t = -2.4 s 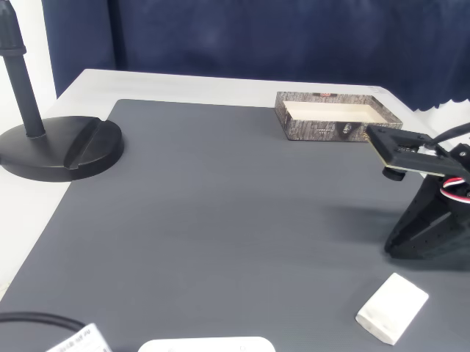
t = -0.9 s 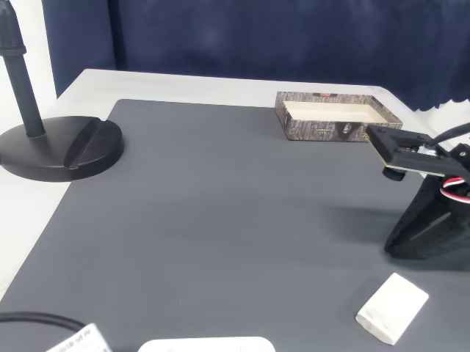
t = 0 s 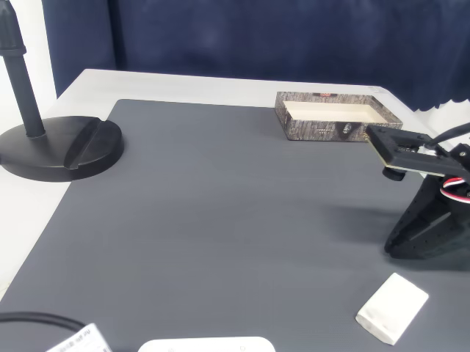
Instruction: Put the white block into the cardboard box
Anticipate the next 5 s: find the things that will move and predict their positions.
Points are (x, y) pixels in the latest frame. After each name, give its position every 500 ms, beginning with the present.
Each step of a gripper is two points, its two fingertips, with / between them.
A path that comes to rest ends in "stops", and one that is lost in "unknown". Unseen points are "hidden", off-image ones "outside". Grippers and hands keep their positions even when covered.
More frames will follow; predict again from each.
black robot gripper: (386, 249)/(391, 255) (392, 247)/(398, 253) (398, 245)/(404, 251) (402, 243)/(410, 250) (402, 249)/(411, 257) (402, 256)/(411, 264) (408, 265)/(428, 279) (412, 270)/(444, 291) (412, 271)/(458, 300) (411, 272)/(467, 306) (408, 272)/(466, 307)

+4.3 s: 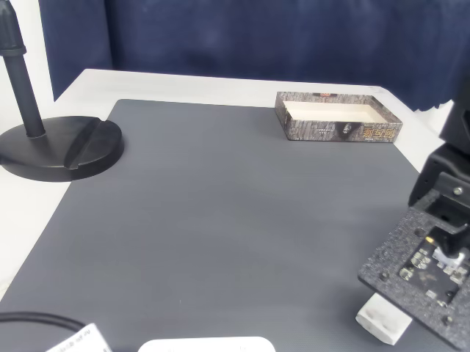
black robot gripper: (413, 271)/(467, 305) (409, 272)/(467, 307) (405, 272)/(466, 308) (401, 273)/(466, 310) (396, 275)/(466, 314) (391, 276)/(464, 317) (386, 278)/(458, 320) (382, 281)/(453, 322) (381, 284)/(452, 324) (380, 287)/(451, 326) (376, 290)/(438, 329)

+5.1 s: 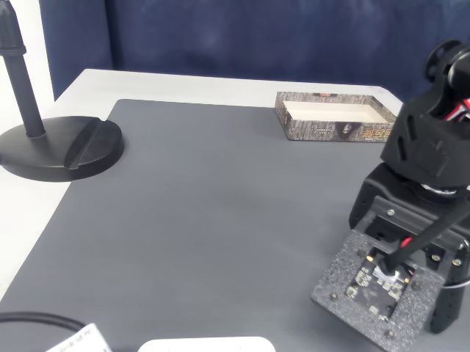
white block: hidden hidden hidden hidden (383, 210) (375, 185) (363, 144) (351, 102) (343, 99) (337, 106) (330, 112)
black robot gripper: (375, 290)/(436, 330) (376, 290)/(427, 325) (378, 289)/(419, 320) (378, 277)/(412, 304) (375, 217)/(406, 246) (369, 170)/(392, 197) (361, 132)/(374, 154) (353, 94)/(356, 111) (345, 91)/(347, 107) (337, 97)/(341, 114) (329, 103)/(335, 120)

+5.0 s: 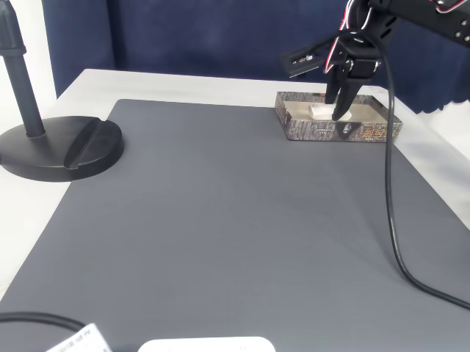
black robot gripper: (329, 103)/(335, 120) (330, 105)/(336, 121) (328, 108)/(340, 125) (328, 98)/(342, 114) (332, 80)/(341, 91) (336, 62)/(339, 68) (355, 101)/(358, 107) (377, 156)/(382, 162) (399, 210)/(406, 216) (396, 230)/(404, 237) (389, 237)/(396, 245)

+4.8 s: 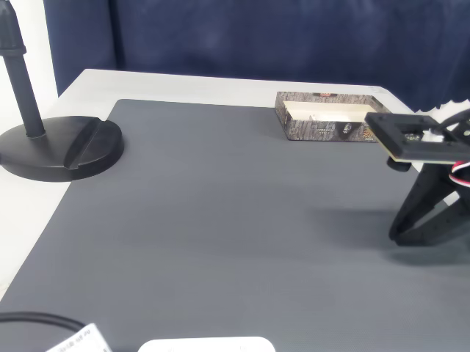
black robot gripper: (391, 236)/(398, 243) (386, 240)/(393, 247) (381, 243)/(387, 250) (375, 246)/(382, 253) (381, 250)/(388, 257) (382, 250)/(389, 256) (384, 250)/(390, 256) (385, 251)/(391, 257) (387, 254)/(393, 260) stops

